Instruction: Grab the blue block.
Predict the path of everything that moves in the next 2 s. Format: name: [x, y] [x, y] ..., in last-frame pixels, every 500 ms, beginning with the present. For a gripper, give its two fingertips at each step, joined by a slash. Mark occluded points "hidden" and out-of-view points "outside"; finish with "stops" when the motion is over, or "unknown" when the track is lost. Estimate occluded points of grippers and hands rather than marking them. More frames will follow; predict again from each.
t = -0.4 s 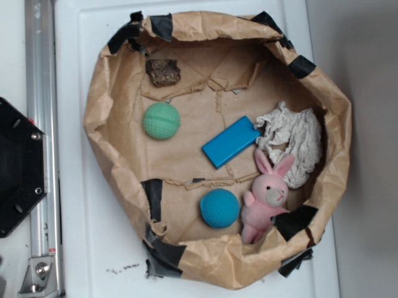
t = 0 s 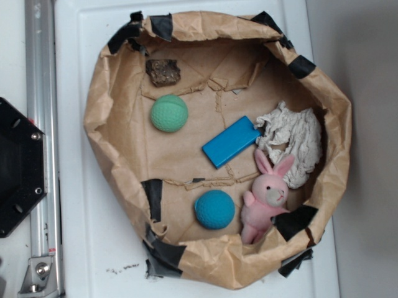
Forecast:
blue rectangular block: [231, 142] [231, 142] [231, 142] [229, 139] [214, 131]
black robot gripper: outside outside [233, 163]/[210, 113] [237, 156]/[217, 117] [223, 147]/[206, 112]

